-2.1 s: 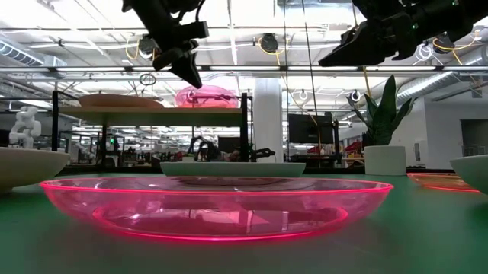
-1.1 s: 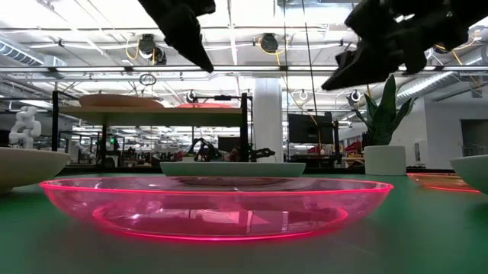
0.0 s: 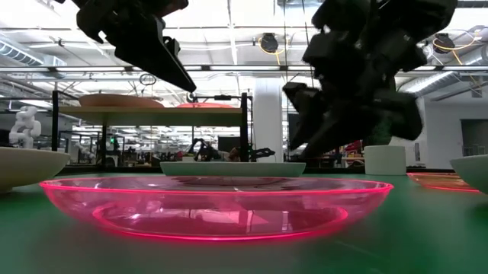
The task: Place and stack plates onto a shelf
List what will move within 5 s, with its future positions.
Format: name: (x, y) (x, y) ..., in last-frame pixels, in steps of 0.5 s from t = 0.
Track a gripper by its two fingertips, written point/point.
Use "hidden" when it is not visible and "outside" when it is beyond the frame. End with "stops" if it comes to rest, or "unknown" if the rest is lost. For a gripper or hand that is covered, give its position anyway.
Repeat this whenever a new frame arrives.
pale green plate: (233, 170) (241, 165) (249, 161) (249, 157) (249, 161) (238, 160) (225, 132) (218, 74) (194, 46) (160, 46) (138, 64)
robot's left gripper: (195, 89)/(189, 85) (194, 90)/(188, 86) (204, 95)/(197, 93) (203, 139)/(191, 147) (200, 169)/(188, 181) (197, 173)/(196, 174) (187, 149)/(186, 150) (173, 79)/(172, 80) (169, 25)/(168, 25) (143, 43)/(142, 43) (126, 60)/(126, 60)
robot's right gripper: (302, 159)/(290, 153) (293, 177)/(289, 175) (289, 158)/(288, 157) (292, 151)/(292, 151) (297, 154)/(297, 154) (294, 149)/(287, 146) (305, 83)/(292, 81) (327, 82)/(317, 80) stops

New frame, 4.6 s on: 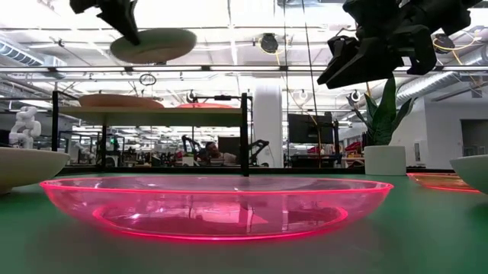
pale green plate: (153, 46) (134, 69) (123, 86) (124, 92) (122, 96) stops
robot's left gripper: (140, 45)/(139, 45) (124, 65)/(124, 65) (121, 89)/(121, 89) (120, 91)/(119, 92) (116, 93)/(115, 94) (116, 81)/(118, 85) (131, 73)/(132, 66) (152, 69)/(148, 57) (166, 81)/(161, 72) (175, 78)/(170, 65) (177, 62)/(172, 45)
robot's right gripper: (327, 85)/(317, 82) (327, 85)/(317, 82) (327, 85)/(317, 82) (327, 85)/(317, 82) (327, 85)/(317, 82) (327, 84)/(317, 82) (328, 87)/(320, 86) (407, 110)/(388, 114) outside/(486, 127) outside outside

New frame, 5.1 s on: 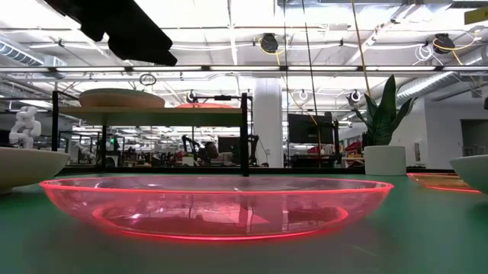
translucent orange plate: (465, 181) (468, 180) (446, 172) (384, 139) (321, 96) (281, 63) (248, 43) (214, 62) (201, 84) (203, 91) (204, 98)
robot's left gripper: (177, 62)/(172, 45) (178, 62)/(172, 46) (177, 63)/(171, 48) (171, 64)/(164, 48) (168, 63)/(160, 44) (168, 62)/(159, 43) (170, 73)/(161, 64) (166, 93)/(160, 90) (164, 95)/(158, 94) (163, 96)/(157, 94) (161, 95)/(154, 92)
robot's right gripper: outside outside outside (415, 125)/(415, 125) (345, 80)/(345, 80) (288, 47)/(288, 47) (266, 38)/(266, 38) (228, 58)/(228, 58) (212, 82)/(212, 82) (213, 90)/(213, 90) (217, 100)/(217, 100)

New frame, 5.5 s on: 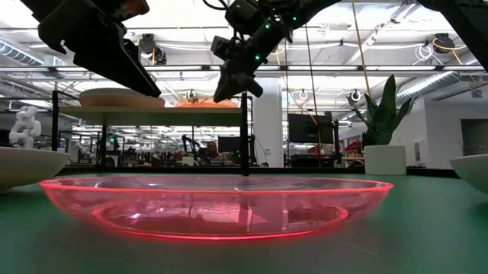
beige plate: (8, 167) (8, 167) (8, 167) (8, 167) (8, 167) (8, 167) (8, 167) (9, 169) (22, 137) (42, 83) (98, 39)
robot's left gripper: (161, 95)/(154, 92) (161, 95)/(154, 92) (151, 91)/(140, 84) (120, 94)/(101, 78) (34, 93)/outside outside outside outside outside outside (60, 32)/(58, 32)
robot's right gripper: (215, 101)/(214, 99) (216, 80)/(214, 76) (246, 39)/(245, 39) (288, 39)/(284, 40) (316, 70)/(308, 71) (318, 71)/(310, 72) (317, 70)/(309, 71) (315, 69)/(308, 69) (315, 68)/(308, 69) (314, 67)/(307, 67) (313, 65)/(305, 65)

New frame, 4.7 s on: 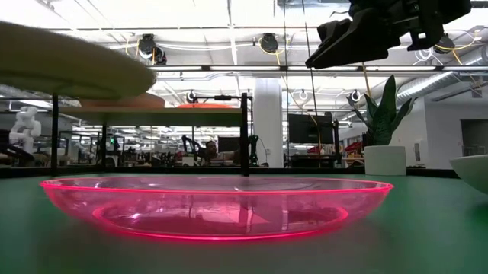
beige plate: (50, 61) (119, 31) (148, 25) (139, 46) (130, 67) (125, 82) (126, 85) (125, 89) (124, 93) stops
robot's left gripper: outside (95, 11)/(94, 11) (136, 14)/(135, 14) (139, 35)/(139, 36) (129, 65)/(129, 65) (127, 80)/(127, 80) (131, 80)/(131, 80) (130, 89)/(130, 89) (129, 88)/(129, 90) (123, 68)/(126, 68) (134, 45)/(128, 34)
robot's right gripper: (313, 65)/(306, 65) (314, 66)/(306, 66) (319, 73)/(311, 73) (319, 72)/(311, 73) (323, 67)/(314, 68) (323, 67)/(314, 68) (323, 67)/(314, 68) (323, 67)/(314, 68) (323, 67)/(314, 68) (324, 68)/(315, 69) (344, 69)/(333, 73)

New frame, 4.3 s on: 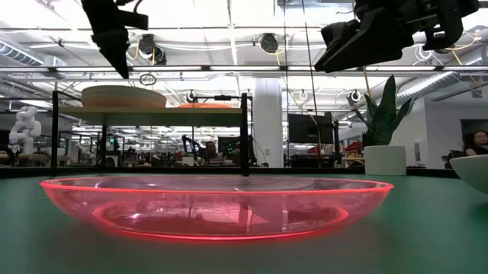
translucent pink plate: (217, 207) (217, 207) (217, 207) (217, 207) (217, 207) (216, 208) (216, 212) (213, 207) (216, 120) (225, 47) (219, 51)
robot's left gripper: (126, 76)/(128, 80) (125, 53)/(124, 44) (142, 50)/(134, 38) (156, 61)/(145, 52) (153, 57)/(141, 43) (153, 57)/(141, 44) (153, 57)/(141, 44) (153, 57)/(141, 44) (153, 57)/(141, 44) (148, 53)/(134, 38) (149, 49)/(136, 33)
robot's right gripper: (324, 68)/(315, 69) (325, 66)/(316, 69) (379, 60)/(362, 66) (394, 55)/(372, 62) (392, 107)/(355, 106) (413, 182)/(354, 168) (398, 225)/(354, 207) (362, 224)/(359, 222) (310, 121)/(310, 121) (283, 46)/(283, 46) (241, 58)/(241, 58)

